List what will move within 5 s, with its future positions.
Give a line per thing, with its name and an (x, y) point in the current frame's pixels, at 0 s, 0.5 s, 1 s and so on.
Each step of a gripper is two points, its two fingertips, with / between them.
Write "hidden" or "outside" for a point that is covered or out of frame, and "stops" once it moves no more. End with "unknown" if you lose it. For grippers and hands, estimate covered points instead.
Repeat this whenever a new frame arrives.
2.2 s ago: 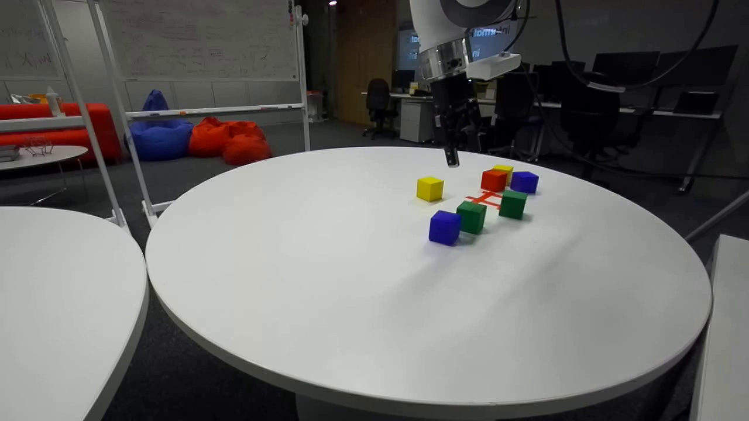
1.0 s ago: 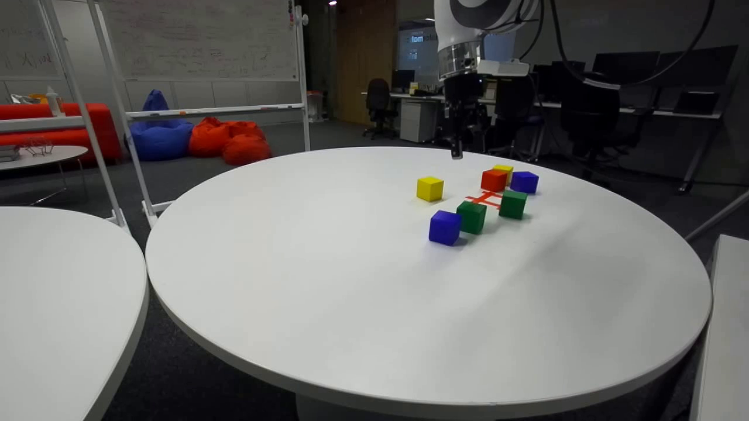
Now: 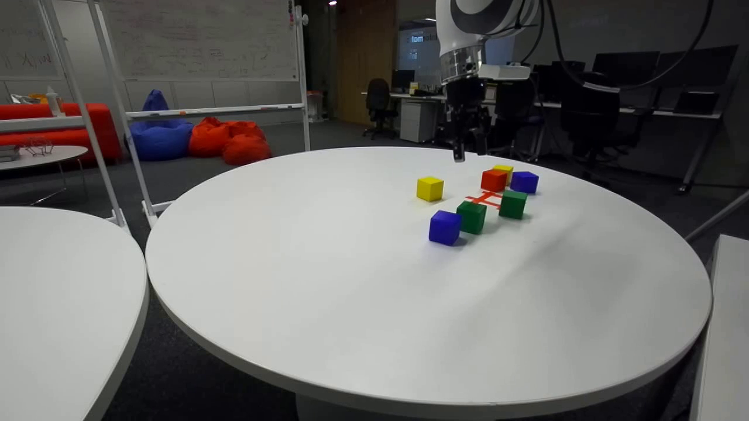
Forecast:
gripper: (481, 156)/(461, 163) (486, 162)/(466, 170) (488, 164)/(468, 172) (497, 162)/(475, 168) (507, 158)/(484, 160) (507, 159)/(483, 161) (518, 156)/(493, 157) (519, 153)/(494, 151) (516, 154)/(492, 152) (507, 157)/(498, 157) (483, 148)/(483, 148)

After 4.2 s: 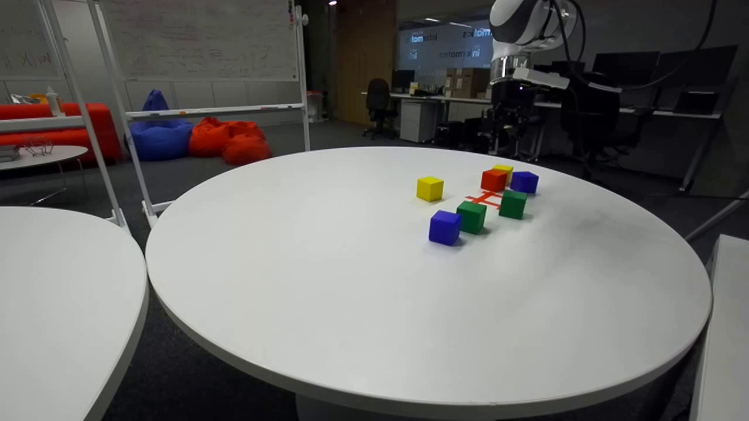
gripper: (513, 156)/(494, 155) (499, 155)/(495, 155) (479, 145)/(479, 145) (484, 144)/(484, 144) (484, 144)/(484, 144) (484, 144)/(484, 144) (487, 148)/(487, 148) (487, 159)/(487, 159) stops

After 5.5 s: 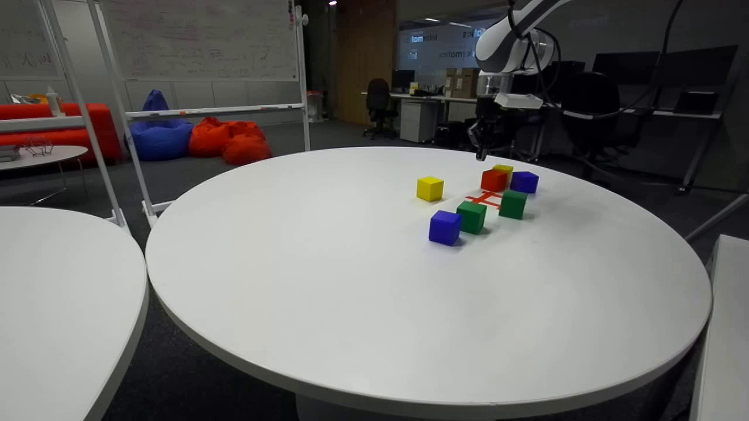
gripper: (482, 161)/(481, 161) (477, 162)/(477, 162) (477, 162)/(477, 162) (477, 162)/(477, 162) (478, 164)/(478, 164) (489, 173)/(489, 173) (506, 183)/(506, 183) (508, 183)/(508, 183) (508, 184)/(508, 184) (503, 187)/(503, 187) (504, 189)/(504, 189)

